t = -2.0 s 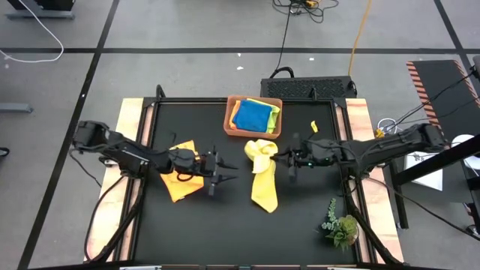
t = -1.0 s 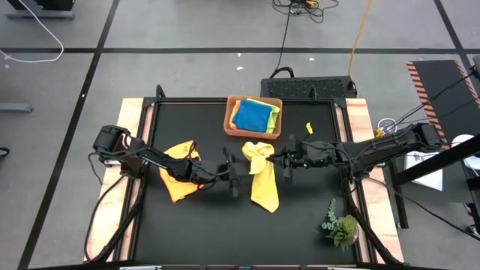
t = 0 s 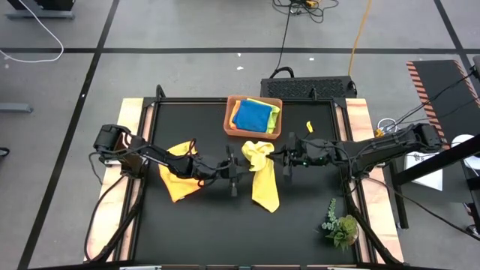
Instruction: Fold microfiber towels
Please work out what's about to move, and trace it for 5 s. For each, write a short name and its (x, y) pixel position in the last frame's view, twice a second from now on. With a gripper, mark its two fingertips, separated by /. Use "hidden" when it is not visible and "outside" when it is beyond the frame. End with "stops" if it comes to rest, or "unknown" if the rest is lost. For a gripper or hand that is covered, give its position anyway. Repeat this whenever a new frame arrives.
yellow microfiber towel: (263, 174) (263, 174) (263, 174) (242, 164) (233, 166) (229, 170) (229, 168) (228, 167) (228, 166) (231, 169) (239, 182)
left gripper: (254, 167)/(253, 165) (254, 167)/(253, 165) (249, 156)/(248, 154) (228, 142)/(228, 140) (224, 141)/(224, 139) (224, 143)/(224, 141) (225, 138)/(225, 136) (225, 133)/(225, 130) (224, 133)/(224, 131) (223, 140)/(223, 137) (220, 152)/(220, 149)
right gripper: (265, 157)/(266, 155) (265, 157)/(266, 154) (267, 160)/(269, 156) (270, 162)/(270, 155) (260, 168)/(260, 159) (247, 174)/(248, 163) (242, 180)/(243, 169) (237, 185)/(238, 174) (240, 178)/(241, 170) (252, 178)/(253, 175) (264, 185)/(265, 182)

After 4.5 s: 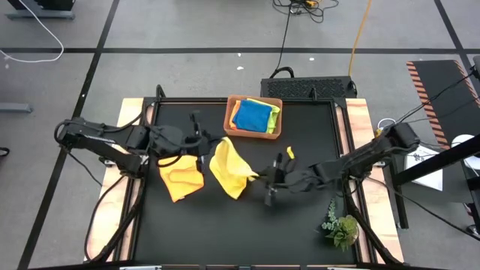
yellow microfiber towel: (231, 169) (239, 182) (246, 196) (253, 203) (257, 189) (262, 176) (266, 171) (266, 177) (265, 179) stops
left gripper: (223, 140)/(223, 137) (220, 152)/(220, 149) (217, 164)/(217, 161) (216, 170)/(216, 167) (225, 154)/(225, 151) (232, 142)/(232, 140) (236, 147)/(236, 145) (238, 158)/(238, 156) (235, 175)/(235, 173) (233, 181)/(234, 178) (230, 182)/(231, 179)
right gripper: (252, 178)/(253, 175) (264, 185)/(265, 182) (277, 192)/(277, 189) (287, 193)/(288, 191) (289, 172)/(290, 170) (291, 154)/(292, 152) (292, 152)/(293, 150) (290, 174)/(291, 172) (288, 188)/(289, 187) (290, 198)/(291, 195) (293, 204)/(292, 197)

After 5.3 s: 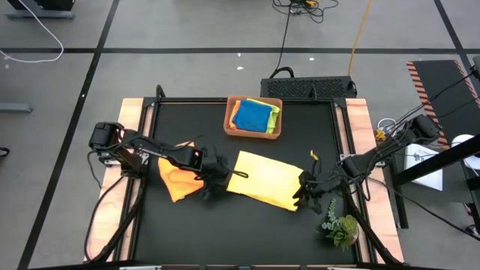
left gripper: (227, 184)/(227, 182) (228, 183)/(229, 181) (229, 182)/(229, 180) (234, 181)/(235, 175) (239, 181)/(240, 175) (245, 182)/(247, 175) (254, 180)/(256, 173) (266, 171)/(267, 165) (279, 165)/(269, 160) (282, 167)/(281, 161) (282, 166)/(284, 161)
right gripper: (293, 205)/(293, 197) (289, 185)/(291, 178) (298, 175)/(299, 168) (299, 170)/(299, 160) (299, 169)/(300, 160) (297, 167)/(298, 161) (290, 164)/(290, 162) (285, 163)/(286, 160) (283, 166)/(284, 164) stops

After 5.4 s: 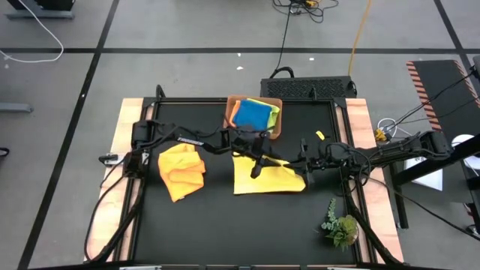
yellow microfiber towel: (268, 174) (268, 175) (269, 175) (270, 175) (263, 171) (263, 172) (263, 171) (264, 179) (260, 185) (251, 186) (242, 187)
left gripper: (282, 166)/(285, 160) (281, 170)/(283, 163) (281, 169)/(283, 161) (283, 166)/(283, 164) (275, 160)/(276, 158) (271, 160)/(272, 158) (270, 157)/(271, 156) (260, 165)/(261, 164) (251, 169)/(252, 168) (246, 166)/(247, 165) (241, 164)/(242, 162)
right gripper: (283, 167)/(283, 165) (283, 167)/(284, 165) (283, 165)/(284, 164) (284, 165)/(286, 162) (285, 177)/(290, 167) (286, 177)/(289, 167) (285, 175)/(287, 170) (289, 187)/(290, 185) (288, 191)/(289, 188) (281, 183)/(282, 181) (275, 176)/(275, 174)

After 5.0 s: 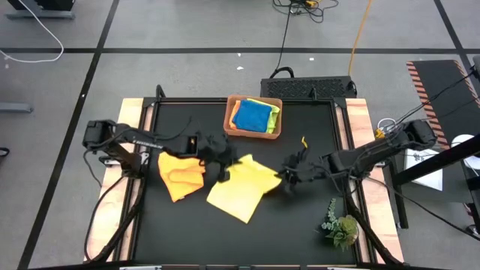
yellow microfiber towel: (242, 187) (242, 178) (239, 182) (236, 185) (235, 186) (234, 187) stops
left gripper: (241, 164)/(242, 162) (239, 156)/(240, 155) (233, 163)/(234, 161) (227, 171)/(228, 169) (222, 178)/(223, 176) (218, 184)/(219, 179) (215, 187)/(217, 181) (217, 186)/(218, 179) (219, 180)/(221, 173) (219, 170)/(222, 164) (217, 171)/(222, 166)
right gripper: (275, 176)/(275, 174) (268, 171)/(269, 169) (260, 182)/(260, 180) (256, 192)/(257, 189) (255, 198)/(255, 196) (253, 199)/(254, 197) (252, 198)/(253, 195) (252, 201)/(252, 197) (253, 202)/(252, 194) (252, 179)/(254, 171) (254, 182)/(254, 176)

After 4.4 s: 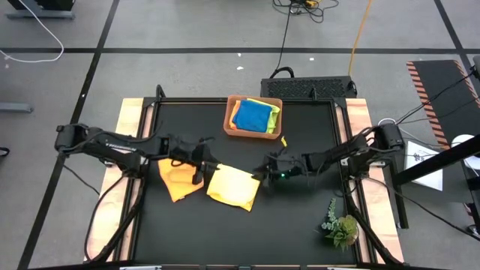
yellow microfiber towel: (234, 187) (233, 190) (232, 193) (232, 195) (232, 195) (234, 196) (245, 167) (252, 132) (254, 123) (254, 118) (254, 117)
left gripper: (219, 170)/(222, 164) (218, 171)/(222, 166) (216, 172)/(222, 168) (216, 176)/(223, 171) (219, 181)/(224, 174) (221, 180)/(224, 177) (234, 153)/(235, 151) (236, 123)/(237, 120) (236, 112)/(238, 109) (237, 109)/(239, 106) (233, 114)/(236, 108)
right gripper: (252, 178)/(253, 170) (253, 181)/(254, 175) (255, 184)/(254, 180) (256, 188)/(254, 185) (257, 191)/(256, 188) (260, 191)/(259, 189) (266, 168)/(266, 166) (274, 133)/(274, 130) (278, 113)/(278, 111) (277, 112)/(277, 108) (276, 120)/(275, 111)

